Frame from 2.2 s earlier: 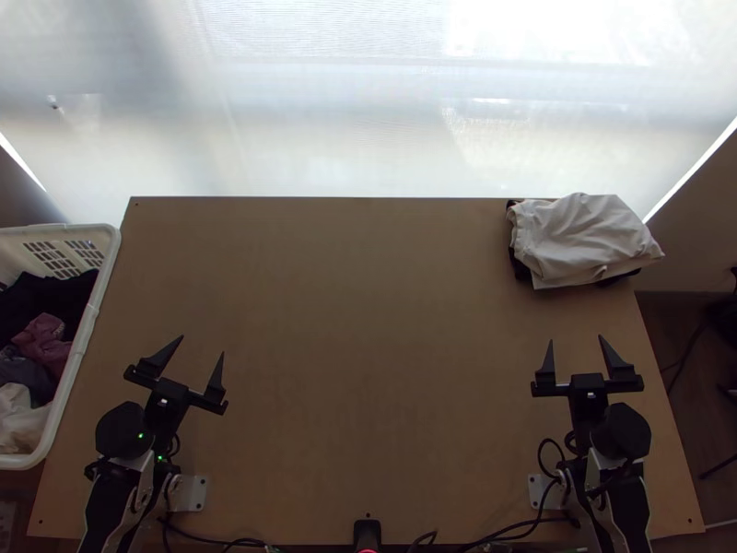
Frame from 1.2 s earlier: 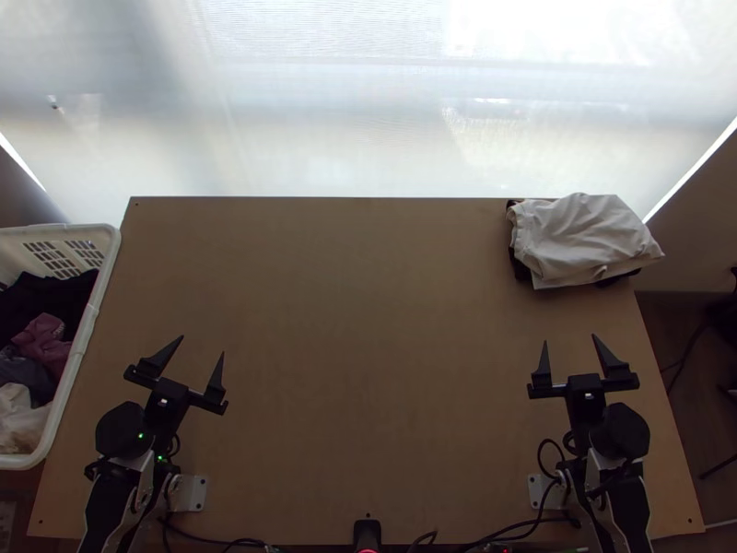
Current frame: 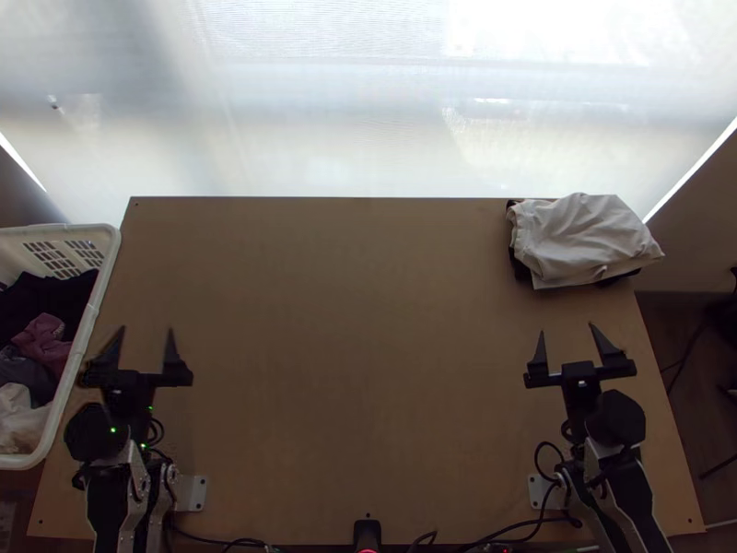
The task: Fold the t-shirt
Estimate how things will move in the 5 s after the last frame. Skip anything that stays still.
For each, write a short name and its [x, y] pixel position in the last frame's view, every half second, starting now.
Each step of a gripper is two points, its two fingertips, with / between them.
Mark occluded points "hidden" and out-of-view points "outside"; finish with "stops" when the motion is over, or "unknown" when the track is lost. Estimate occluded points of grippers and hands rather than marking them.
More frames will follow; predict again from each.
white t-shirt: [18, 419] [18, 419] [18, 419] [18, 419] [18, 420] [29, 415] [82, 378] [134, 340] [203, 336] [283, 355] [299, 358]
robot's left gripper: [128, 326]/[177, 328] outside outside outside outside/[3, 403] [16, 413]/[17, 413] outside [142, 299]/[142, 299] [318, 309]/[318, 309] [418, 322]/[436, 360] [356, 296]/[379, 343]
robot's right gripper: [537, 330]/[587, 321] [545, 272]/[599, 261] [517, 243]/[571, 228] [496, 258]/[546, 236] [493, 270]/[542, 246] [495, 272]/[543, 246] [494, 273]/[542, 247] [496, 292]/[541, 266] [526, 324]/[572, 302] [547, 338]/[596, 324] [512, 353]/[554, 334]

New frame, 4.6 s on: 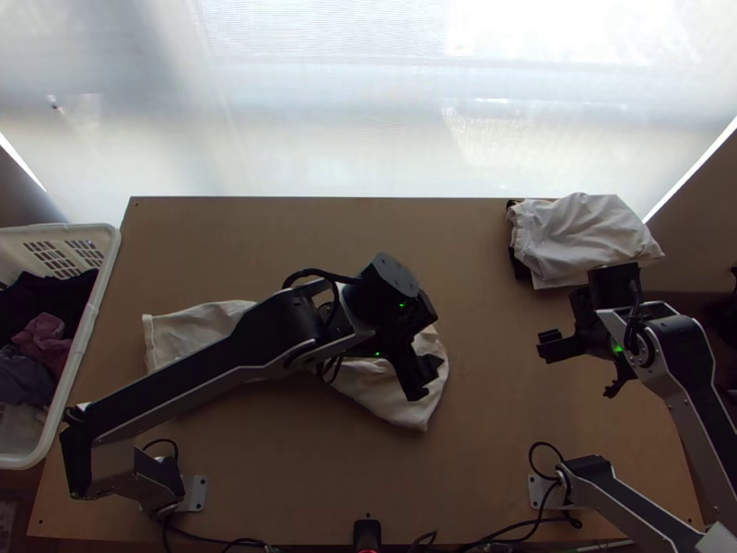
robot's left gripper: [424, 320]/[446, 366] [324, 299]/[345, 343] [227, 322]/[248, 358] [200, 334]/[220, 371] [178, 350]/[190, 389] [178, 359]/[184, 399] [185, 369]/[187, 391] [188, 380]/[191, 402] [189, 369]/[193, 398] [192, 377]/[192, 377] [176, 350]/[176, 351]
robot's right gripper: [546, 340]/[594, 327] [498, 358]/[538, 336] [423, 381]/[449, 344] [380, 393]/[392, 349] [369, 389]/[377, 351] [376, 390]/[382, 355] [378, 386]/[385, 352] [377, 384]/[385, 351] [377, 383]/[385, 350] [379, 376]/[385, 352] [377, 358]/[378, 356]

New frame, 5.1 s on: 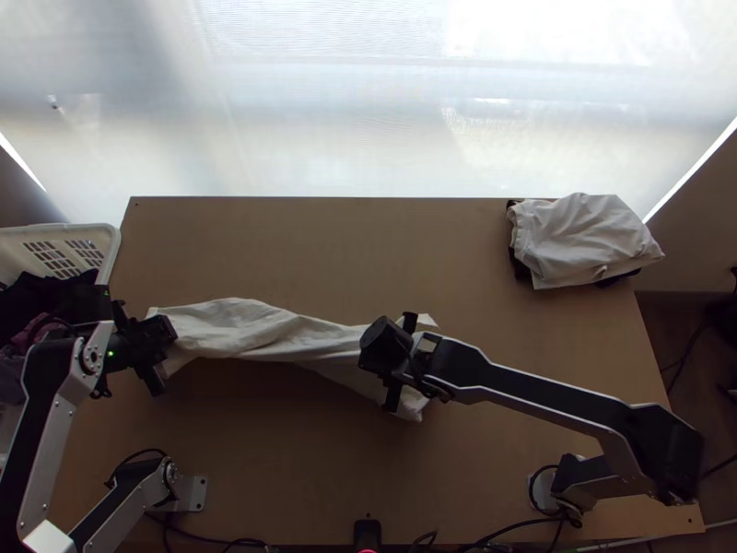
white t-shirt: [294, 347] [303, 363] [303, 368] [303, 368] [303, 368] [295, 369] [294, 375] [296, 383] [295, 384] [293, 384] [284, 379]
robot's left gripper: [170, 344]/[170, 345] [152, 341]/[153, 342] [162, 364]/[163, 364] [162, 366]/[162, 366] [158, 363]/[159, 364] [145, 347]/[145, 347] [143, 344]/[144, 345] [149, 349]/[149, 349] [143, 347]/[143, 347] [140, 343]/[140, 344] [126, 328]/[126, 328]
robot's right gripper: [379, 357]/[379, 355] [404, 385]/[409, 362] [385, 385]/[396, 348] [355, 396]/[364, 361] [362, 389]/[363, 382] [372, 379]/[372, 379] [405, 428]/[408, 402] [388, 414]/[397, 377] [353, 409]/[362, 376] [364, 402]/[365, 399] [381, 375]/[381, 375]

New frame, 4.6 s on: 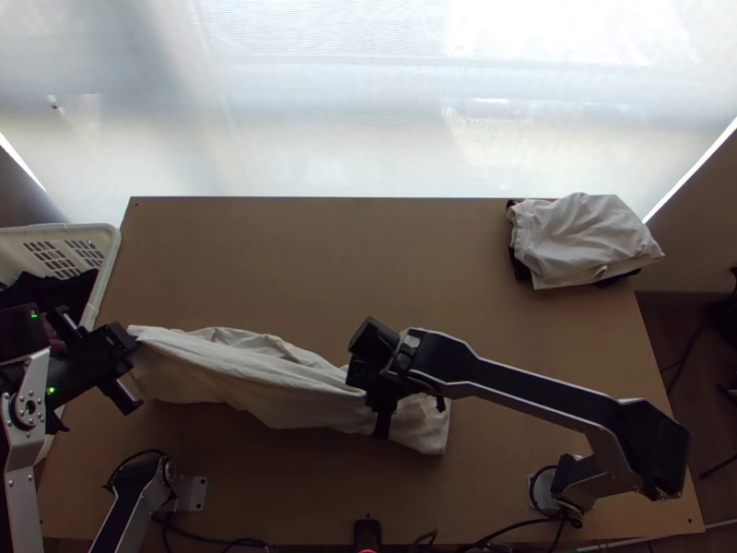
white t-shirt: [293, 384] [282, 377] [271, 371] [270, 370] [283, 377] [296, 383] [303, 387] [303, 386] [302, 386] stops
robot's left gripper: [138, 342]/[139, 342] [121, 320]/[121, 321] [95, 303]/[96, 303] [79, 319]/[80, 319] [128, 323]/[129, 324] [147, 339]/[148, 339] [149, 340]/[149, 340] [154, 343]/[155, 343] [151, 341]/[151, 341] [148, 336]/[149, 337] [146, 323]/[147, 324]
robot's right gripper: [365, 400]/[365, 399] [389, 367]/[389, 366] [437, 359]/[437, 359] [465, 381]/[465, 381] [424, 363]/[425, 363] [408, 372]/[421, 350] [394, 390]/[411, 354] [361, 400]/[374, 360] [359, 388]/[366, 360] [368, 375]/[368, 374] [396, 377]/[396, 376]

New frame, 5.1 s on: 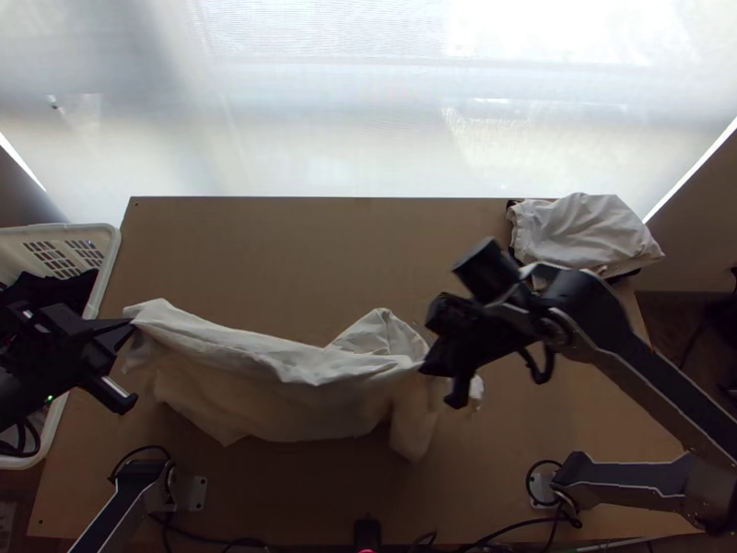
white t-shirt: [299, 380] [291, 373] [285, 360] [290, 330] [293, 337] [298, 332] [296, 295] [297, 283] [299, 289] stops
robot's left gripper: [139, 324]/[140, 324] [99, 320]/[100, 320] [83, 296]/[84, 297] [46, 231]/[46, 232] [64, 286]/[64, 286] [121, 254]/[121, 254] [110, 209]/[110, 209] [139, 182]/[140, 182] [145, 174]/[190, 189] [154, 185]/[199, 206] [151, 251]/[195, 281]
robot's right gripper: [414, 376]/[414, 375] [478, 363]/[479, 363] [513, 341]/[514, 340] [542, 287]/[542, 287] [528, 320]/[528, 319] [462, 286]/[462, 285] [428, 237]/[428, 236] [437, 201]/[437, 200] [421, 214]/[450, 196] [395, 293]/[421, 262] [398, 387]/[410, 346]

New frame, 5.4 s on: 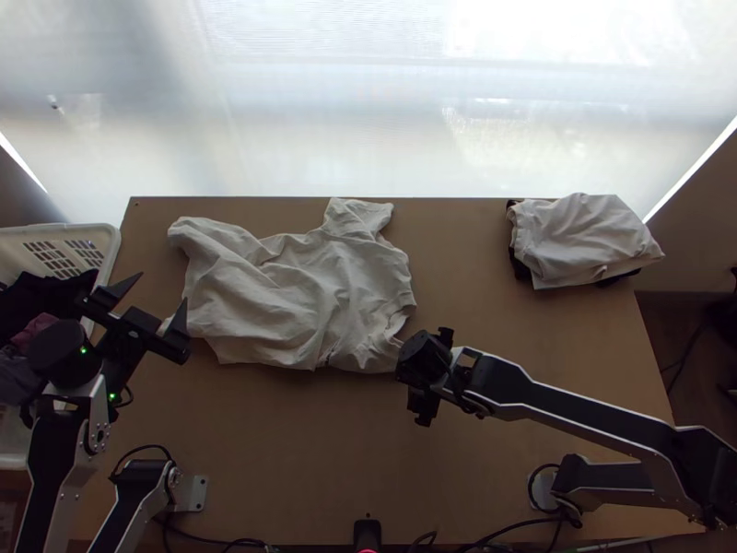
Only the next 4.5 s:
white t-shirt: [302, 294] [306, 295] [311, 296] [328, 313] [358, 344] stops
robot's left gripper: [145, 273]/[189, 301] [141, 287]/[186, 314] [143, 303]/[188, 328] [147, 302]/[191, 329] [161, 281]/[204, 308] [200, 244]/[235, 270] [226, 243]/[255, 261] [225, 243]/[253, 259] [205, 246]/[230, 265] [205, 240]/[228, 261]
robot's right gripper: [407, 389]/[416, 353] [387, 372]/[393, 350] [405, 348]/[405, 347] [455, 392]/[455, 391] [485, 439]/[496, 398] [446, 331]/[472, 305] [422, 291]/[445, 272] [422, 297]/[440, 282] [420, 301]/[436, 288] [418, 303]/[429, 294]

